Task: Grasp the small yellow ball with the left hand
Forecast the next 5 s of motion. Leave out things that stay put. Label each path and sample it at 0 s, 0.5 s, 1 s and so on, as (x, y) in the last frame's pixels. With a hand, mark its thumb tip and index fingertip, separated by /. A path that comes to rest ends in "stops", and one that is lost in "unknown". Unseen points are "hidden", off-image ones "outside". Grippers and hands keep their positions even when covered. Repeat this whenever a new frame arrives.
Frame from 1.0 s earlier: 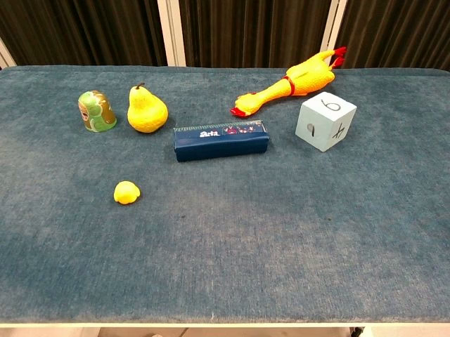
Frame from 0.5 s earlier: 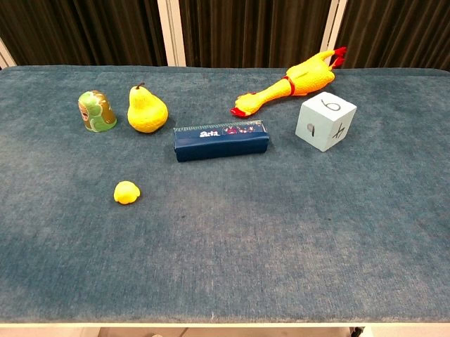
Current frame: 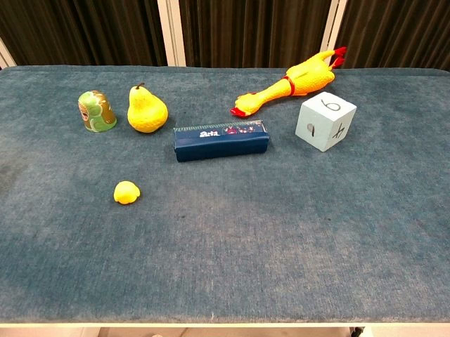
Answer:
small yellow ball: (127, 192) (127, 192) (127, 192) (127, 192) (127, 192) (127, 192) (127, 192) (127, 192) (127, 190) (122, 187) (102, 128)
five-fingered robot hand: outside (0, 177)/(28, 114) (50, 193)/(78, 148) (95, 198)/(120, 157) (116, 200)/(137, 165) (118, 201)/(136, 171) (116, 200)/(132, 175) (119, 202)/(131, 180) (122, 199)/(132, 180) (117, 197)/(128, 177) (95, 139)/(111, 121)

